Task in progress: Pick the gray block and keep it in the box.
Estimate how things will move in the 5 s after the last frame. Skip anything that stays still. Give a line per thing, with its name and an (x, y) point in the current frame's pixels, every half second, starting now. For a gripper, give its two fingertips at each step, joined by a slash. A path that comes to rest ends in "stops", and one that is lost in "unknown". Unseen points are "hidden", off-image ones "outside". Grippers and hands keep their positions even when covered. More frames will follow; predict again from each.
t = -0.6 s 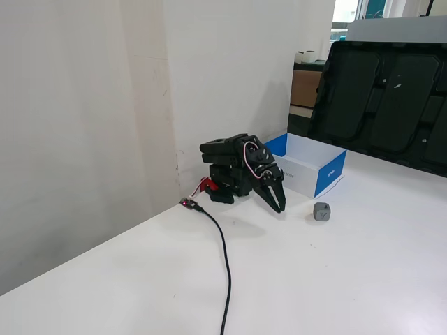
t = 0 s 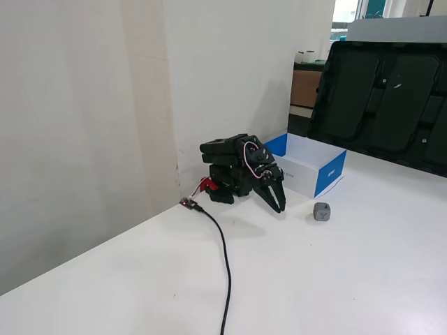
gray block: (322, 211) (322, 211) (322, 211) (322, 211) (322, 211) (322, 211) (322, 211) (322, 211) (322, 211) (322, 209) (327, 201)
gripper: (282, 213)/(282, 213) (282, 213)/(282, 213) (282, 213)/(282, 213) (284, 212)/(284, 212) (295, 200)/(295, 200) (303, 194)/(303, 194) (308, 199)/(323, 198) (312, 207)/(331, 208) (311, 212)/(327, 213) (310, 213)/(322, 215) (318, 207)/(329, 208)

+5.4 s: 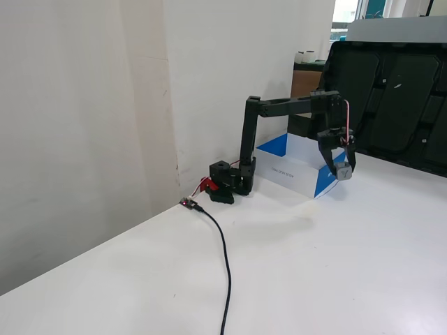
gray block: (343, 171) (320, 135) hidden hidden hidden hidden hidden hidden hidden hidden hidden
gripper: (334, 176)/(346, 174) (313, 142)/(321, 138) (300, 144)/(310, 139) (310, 153)/(314, 152) (317, 179)/(317, 179) (299, 199)/(299, 199) (292, 205)/(292, 205) (288, 206)/(288, 206) (284, 211)/(284, 211) stops

